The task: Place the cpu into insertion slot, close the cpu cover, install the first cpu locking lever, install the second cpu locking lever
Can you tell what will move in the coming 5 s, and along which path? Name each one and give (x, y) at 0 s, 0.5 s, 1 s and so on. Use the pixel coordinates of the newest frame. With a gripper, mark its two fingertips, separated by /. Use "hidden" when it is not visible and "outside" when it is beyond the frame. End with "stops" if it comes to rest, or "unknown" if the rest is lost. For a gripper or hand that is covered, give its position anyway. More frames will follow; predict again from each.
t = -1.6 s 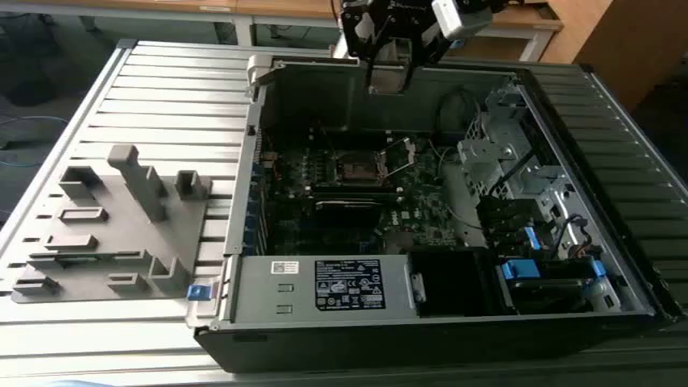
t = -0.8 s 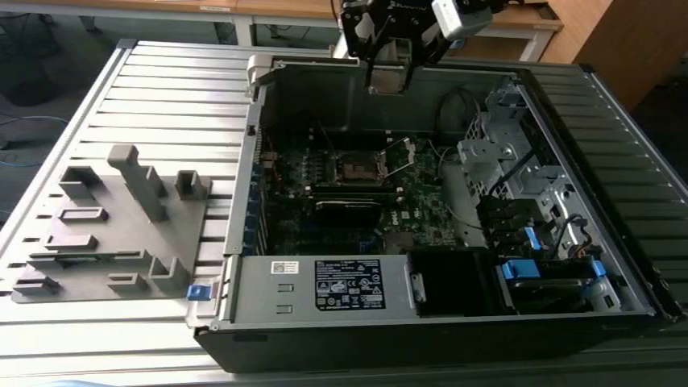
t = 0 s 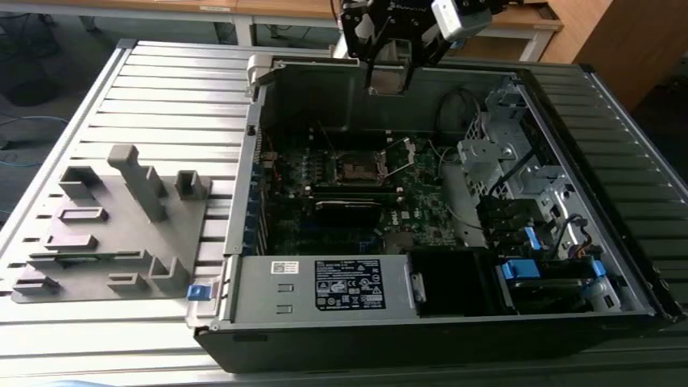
silver cpu chip: (387, 81) (387, 81) (387, 82) (387, 83) (387, 83) (387, 84) (387, 86) (387, 89) (387, 92) stops

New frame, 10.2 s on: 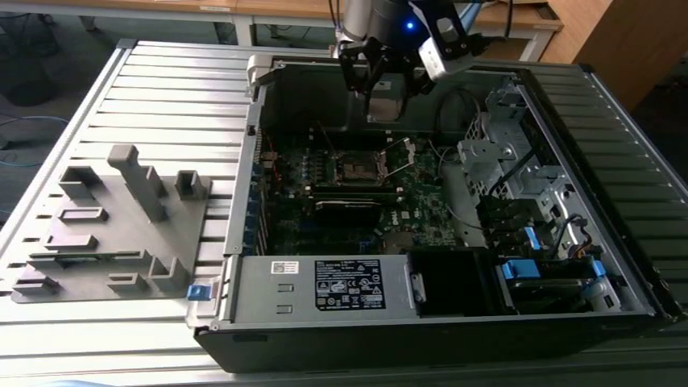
silver cpu chip: (384, 110) (383, 113) (383, 114) (382, 116) (382, 119) (382, 119) stops

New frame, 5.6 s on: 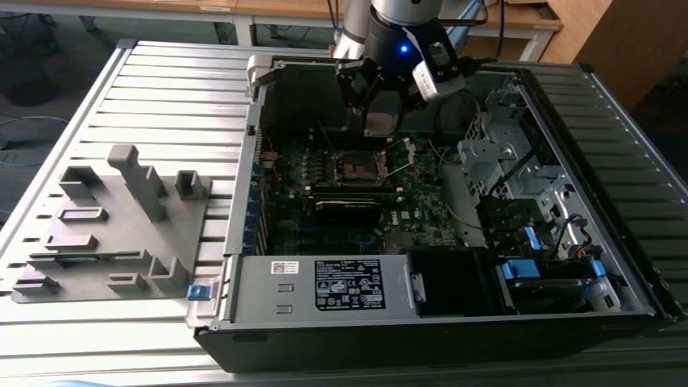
silver cpu chip: (380, 125) (380, 125) (380, 126) (380, 126) (380, 126) (379, 126) (379, 127) (377, 128) (374, 131) (371, 133) (368, 137)
gripper: (394, 125)/(366, 125) (394, 126)/(366, 125) (394, 126)/(367, 125) (394, 127)/(367, 125) (394, 127)/(367, 125) (394, 128)/(367, 126) (394, 128)/(367, 126) (393, 128)/(365, 127) (390, 130)/(363, 129) (386, 134)/(359, 133) (383, 138)/(356, 137)

